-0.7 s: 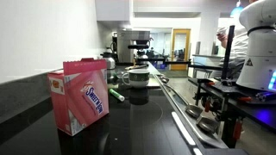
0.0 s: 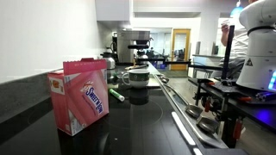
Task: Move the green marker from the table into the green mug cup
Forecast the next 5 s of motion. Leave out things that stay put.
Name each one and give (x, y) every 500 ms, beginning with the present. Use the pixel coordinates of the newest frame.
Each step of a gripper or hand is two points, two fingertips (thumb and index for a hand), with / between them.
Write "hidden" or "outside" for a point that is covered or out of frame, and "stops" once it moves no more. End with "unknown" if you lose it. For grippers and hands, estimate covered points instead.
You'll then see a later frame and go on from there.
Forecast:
green marker: (116, 95) (116, 95) (116, 95) (116, 95) (116, 95) (116, 95) (116, 95) (116, 95) (116, 93) (114, 88) (112, 82)
human hand: (225, 25)/(222, 26) (215, 33)/(212, 35) (206, 42)/(201, 43) (201, 50)/(197, 51) (198, 58)/(193, 60) (198, 63)/(193, 65) (200, 67)/(196, 69) (203, 69)/(200, 71) (206, 68)/(203, 71) (207, 62)/(204, 64) (208, 56)/(205, 58)
gripper: outside outside (150, 12)/(134, 1) (128, 27)/(106, 20) (126, 51)/(106, 51) (119, 68)/(100, 71) (118, 78)/(101, 82) (118, 84)/(103, 90) (120, 91)/(107, 96) (115, 93)/(110, 95) (110, 88)/(106, 89)

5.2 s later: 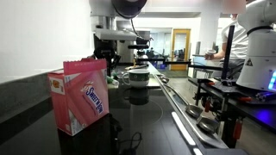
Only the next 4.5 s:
green marker: (111, 80) (114, 55) hidden hidden hidden hidden hidden hidden hidden hidden
human hand: (209, 53)/(205, 56) (212, 49)/(208, 51) (212, 52)/(208, 54) (211, 56)/(208, 59) (212, 62)/(208, 63) (213, 64)/(210, 66) (214, 64)/(210, 66) (214, 60)/(210, 63) (214, 56)/(210, 59) (213, 53)/(210, 56)
gripper: (108, 78)/(104, 79) (112, 50)/(108, 50) (122, 32)/(119, 32) (140, 29)/(137, 29) (138, 44)/(135, 45) (135, 59)/(131, 60) (132, 64)/(129, 64) (135, 63)/(123, 64) (136, 53)/(119, 55) (135, 39)/(117, 41)

